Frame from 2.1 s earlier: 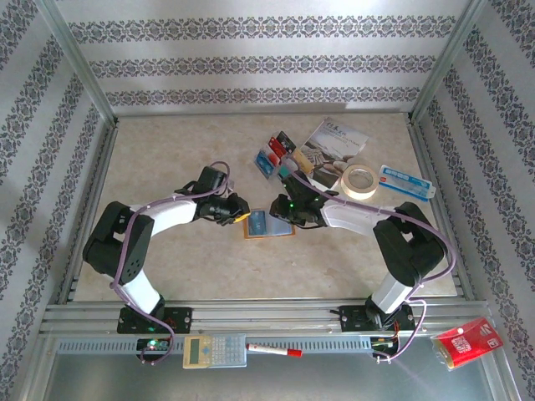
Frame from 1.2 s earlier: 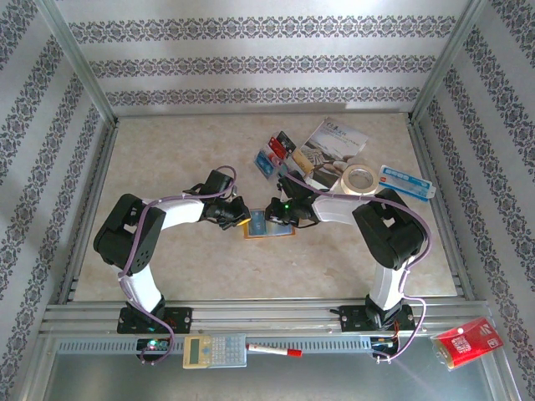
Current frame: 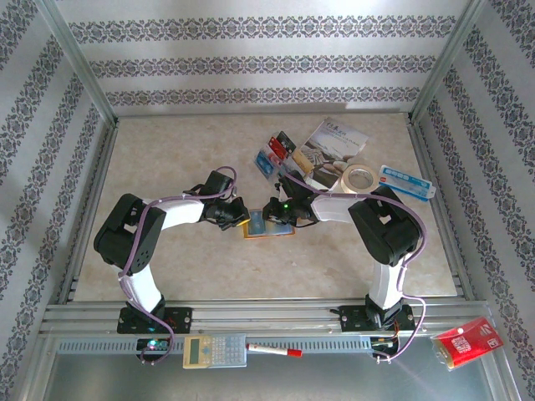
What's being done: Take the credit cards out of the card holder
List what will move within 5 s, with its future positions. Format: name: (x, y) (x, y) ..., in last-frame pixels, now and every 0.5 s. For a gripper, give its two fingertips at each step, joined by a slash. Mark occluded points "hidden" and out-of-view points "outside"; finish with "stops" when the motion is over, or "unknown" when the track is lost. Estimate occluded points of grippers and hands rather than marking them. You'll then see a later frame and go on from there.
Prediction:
blue credit card: (257, 222) (257, 222) (257, 222) (258, 221) (261, 219) (262, 218) (263, 217) (269, 210) (274, 186) (264, 177) (261, 169)
robot's left gripper: (248, 219)/(249, 218) (248, 219)/(249, 218) (248, 219)/(249, 218) (247, 218)/(251, 216) (251, 213)/(254, 212) (253, 217)/(254, 217) (253, 217)/(254, 217) (251, 217)/(256, 215) (247, 194)/(257, 187) (257, 175)/(261, 170) (256, 162)/(256, 162)
robot's right gripper: (262, 217)/(265, 218) (261, 216)/(263, 217) (262, 216)/(262, 216) (267, 213)/(267, 214) (267, 213)/(268, 213) (266, 212)/(268, 213) (264, 212)/(265, 213) (272, 206)/(272, 206) (280, 180)/(280, 180) (269, 172)/(270, 173) (269, 170)/(270, 171)

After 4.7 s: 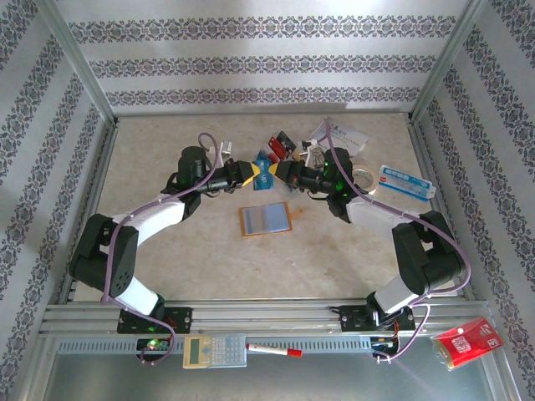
blue credit card: (262, 175) (259, 165) (260, 161) (262, 160) (263, 158) (264, 157) (265, 160) stops
robot's left gripper: (259, 171)/(260, 169) (254, 158)/(254, 158) (242, 169)/(249, 161) (204, 175)/(224, 163) (193, 172)/(216, 161) (190, 166)/(214, 156) (193, 167)/(216, 157) (194, 168)/(217, 158) (195, 168)/(218, 159) (199, 186)/(219, 174) (194, 185)/(214, 171)
robot's right gripper: (269, 170)/(269, 170) (265, 172)/(266, 174) (264, 174)/(265, 174) (272, 161)/(272, 161) (267, 161)/(267, 161) (266, 159)/(266, 158) (267, 163)/(267, 162) (267, 165)/(270, 164) (267, 159)/(274, 156) (248, 198)/(263, 193) (248, 222)/(266, 217)

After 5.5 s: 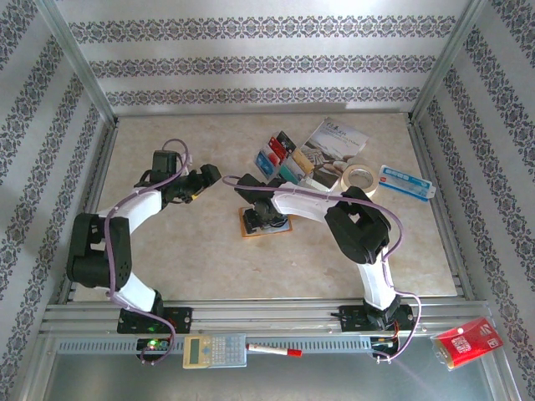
robot's left gripper: (203, 188)/(220, 175) (217, 195)/(226, 186) (242, 214)/(247, 210) (246, 217)/(250, 214) stops
robot's right gripper: (252, 229)/(269, 224) (258, 226)/(269, 223) (260, 225)/(269, 224) (261, 224)/(269, 223) (279, 214)/(288, 213) (261, 206)/(265, 206) (263, 216)/(265, 216) (260, 216)/(262, 217) stops

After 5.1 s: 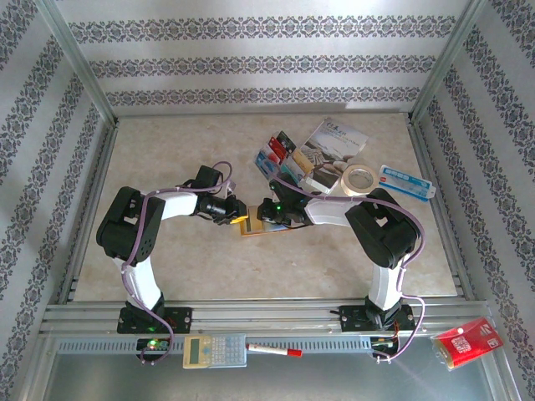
robot's left gripper: (245, 217)/(249, 215) (245, 217)/(248, 215) (244, 215)/(249, 212) (250, 210)/(254, 208) (249, 216)/(253, 214) (248, 216)/(252, 214) (252, 212)/(256, 210) (256, 217)/(259, 216) stops
robot's right gripper: (257, 216)/(260, 217) (258, 217)/(259, 217) (264, 215)/(264, 215) (264, 215)/(265, 215) (265, 215)/(265, 215) (269, 217)/(269, 217) (270, 216)/(271, 216) (266, 215)/(267, 215) stops

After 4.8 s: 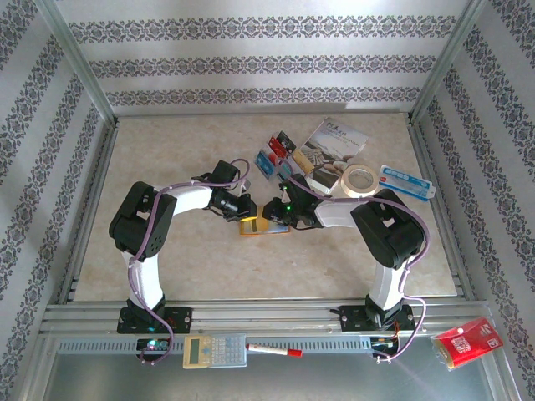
gold credit card: (259, 219) (261, 218) (268, 215) (271, 214) (271, 206) (264, 193) (261, 187) (258, 182) (267, 180) (295, 150) (299, 153)
robot's left gripper: (255, 217)/(258, 216) (251, 213)/(260, 210) (249, 215)/(257, 213) (251, 214)/(256, 212) (250, 209)/(262, 202) (261, 191)/(265, 183) (263, 183)/(263, 183) (258, 176)/(258, 176) (245, 182)/(247, 176) (221, 190)/(234, 179) (208, 188)/(228, 178)
robot's right gripper: (262, 216)/(266, 217) (267, 215)/(267, 215) (273, 210)/(273, 210) (276, 208)/(276, 208) (277, 203)/(277, 203) (271, 189)/(271, 189) (271, 188)/(272, 189) (262, 186)/(263, 187) (271, 182)/(271, 183) (297, 152)/(297, 152) (301, 150)/(302, 150)

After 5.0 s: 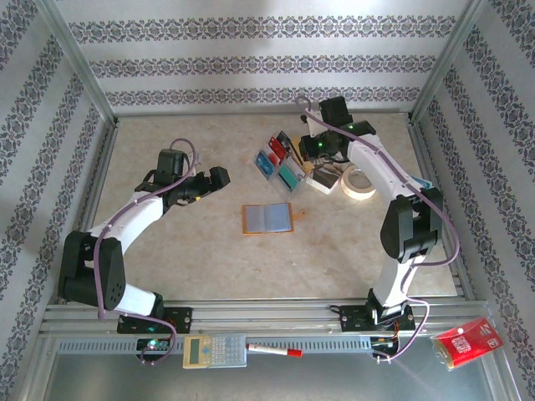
robot's left gripper: (208, 188)/(228, 178) (206, 190)/(227, 180) (206, 190)/(227, 180) (207, 191)/(228, 181) (203, 196)/(223, 184) (193, 200)/(214, 186) (194, 200)/(215, 187) (193, 200)/(214, 186) (182, 181)/(205, 167) (138, 180)/(166, 166) (131, 196)/(160, 186)
robot's right gripper: (301, 150)/(302, 150) (304, 153)/(305, 153) (302, 158)/(308, 156) (293, 160)/(304, 158) (250, 214)/(266, 210) (243, 220)/(261, 214) (246, 222)/(261, 217) (251, 218)/(260, 216) (248, 181)/(269, 177) (328, 159)/(361, 162) (357, 175)/(387, 180)

